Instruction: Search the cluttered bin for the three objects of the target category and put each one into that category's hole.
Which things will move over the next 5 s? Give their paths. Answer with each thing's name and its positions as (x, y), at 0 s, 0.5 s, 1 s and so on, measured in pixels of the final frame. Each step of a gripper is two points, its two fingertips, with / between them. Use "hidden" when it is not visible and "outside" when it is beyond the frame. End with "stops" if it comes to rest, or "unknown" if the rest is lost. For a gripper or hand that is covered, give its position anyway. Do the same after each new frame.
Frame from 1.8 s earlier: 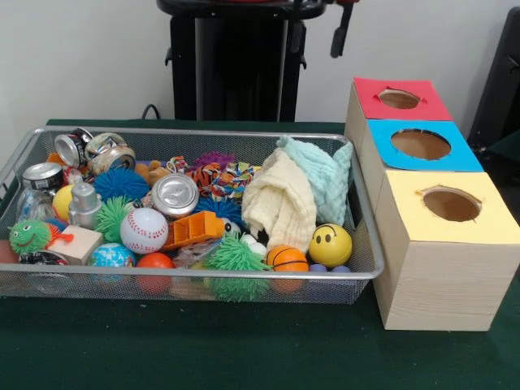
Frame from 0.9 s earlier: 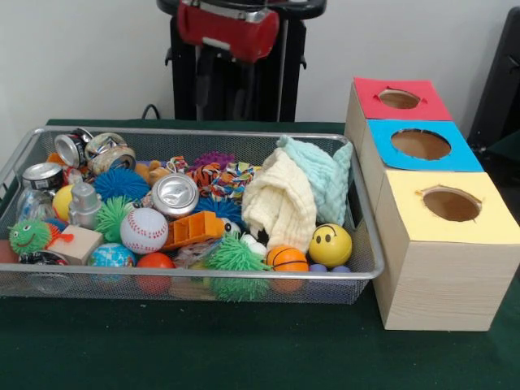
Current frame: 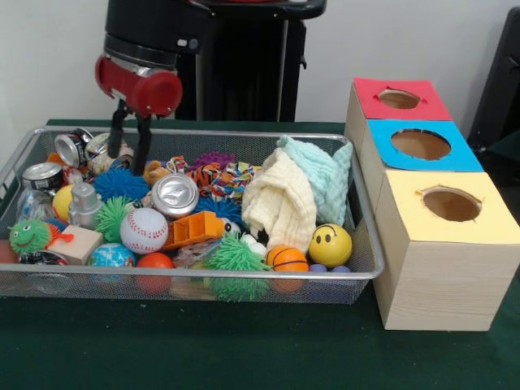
gripper: (124, 168)/(105, 155) (186, 167)/(167, 155) (199, 165)/(181, 152) (186, 168)/(170, 155) (181, 182)/(168, 170) (217, 178)/(204, 166) (235, 176)/(220, 164) (231, 178)/(217, 165) (236, 160)/(221, 147) (207, 159)/(195, 146) (192, 171)/(182, 158)

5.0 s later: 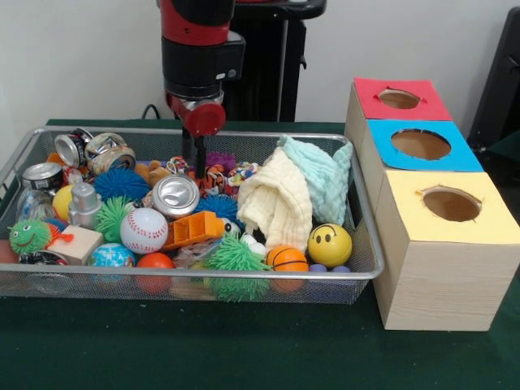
striped tiger plush toy: (208, 180) (208, 182) (207, 183) (210, 184) (212, 181) (208, 155) (208, 117) (206, 107) (216, 197) (203, 183) (197, 178)
multicoloured polka-dot fabric toy: (241, 179) (241, 179) (241, 179) (244, 180) (245, 178) (242, 168) (246, 149) (245, 143) (240, 224) (238, 221) (237, 220)
gripper: (194, 173)/(183, 159) (212, 182)/(200, 170) (212, 199)/(201, 187) (217, 204)/(210, 197) (221, 199)/(218, 197) (213, 168)/(209, 166) (219, 131)/(215, 130) (213, 126)/(209, 124) (231, 136)/(210, 128) (237, 155)/(217, 146) (235, 168)/(216, 159)

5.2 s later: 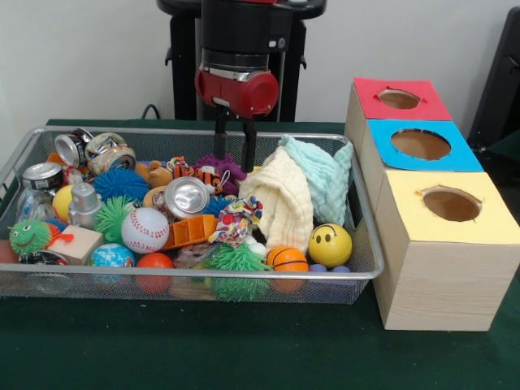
striped tiger plush toy: (197, 178) (197, 178) (197, 178) (197, 178) (197, 181) (197, 182) (198, 184) (203, 190) (204, 190) (205, 183) (207, 167)
gripper: (237, 168)/(216, 159) (229, 165)/(209, 155) (199, 167)/(182, 156) (176, 175)/(162, 163) (184, 183)/(169, 171) (188, 183)/(173, 172) (189, 184)/(174, 172) (203, 191)/(187, 180) (196, 198)/(190, 194) (195, 192)/(195, 191) (199, 171)/(199, 171)

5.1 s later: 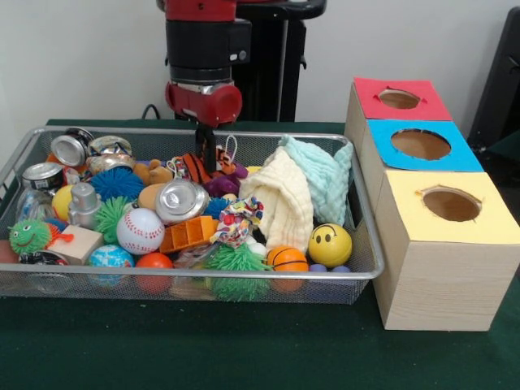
striped tiger plush toy: (207, 166) (243, 143) (300, 110) (351, 75) (386, 58) (412, 42) (424, 53) (427, 59) (419, 60) (410, 73) (407, 87)
gripper: (200, 170)/(200, 169) (225, 151)/(224, 151) (293, 116)/(292, 116) (346, 78)/(346, 78) (380, 67)/(379, 67) (412, 43)/(412, 43) (421, 63)/(421, 63) (424, 67)/(424, 67) (416, 66)/(416, 66) (406, 79)/(406, 79) (404, 91)/(404, 91)

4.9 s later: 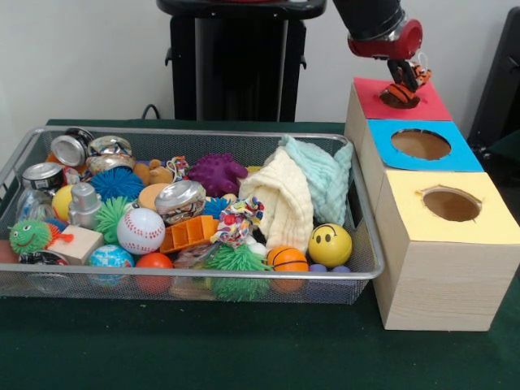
striped tiger plush toy: (407, 86) (406, 93) (402, 97) (403, 96) hidden hidden hidden hidden hidden hidden hidden
gripper: (404, 90)/(404, 90) (405, 98)/(404, 97) (412, 106)/(390, 103) (411, 97)/(389, 95) (405, 85)/(382, 84) (389, 105)/(365, 102) (360, 122)/(333, 118) (295, 136)/(270, 130) (230, 133)/(209, 124) (146, 145)/(133, 135) (113, 169)/(104, 158)

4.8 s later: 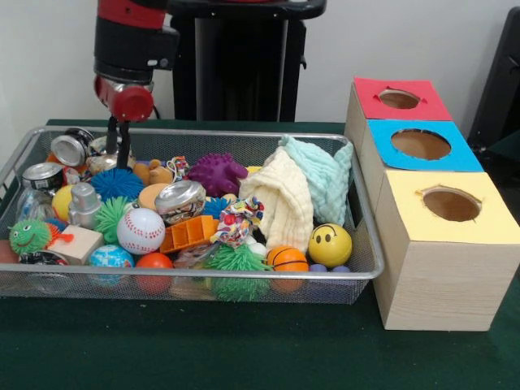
brown plush bear: (153, 173) (157, 174) (158, 175) (158, 175) (158, 175) (156, 178) (156, 181) (159, 181) (167, 178) (173, 162) (184, 143)
gripper: (117, 161)/(107, 150) (123, 176)/(113, 164) (145, 172)/(134, 160) (160, 162)/(148, 151) (157, 164)/(147, 153) (154, 175)/(145, 164) (157, 187)/(148, 176) (158, 185)/(156, 182) (169, 183)/(169, 183) (171, 163)/(171, 163) (180, 137)/(180, 137)

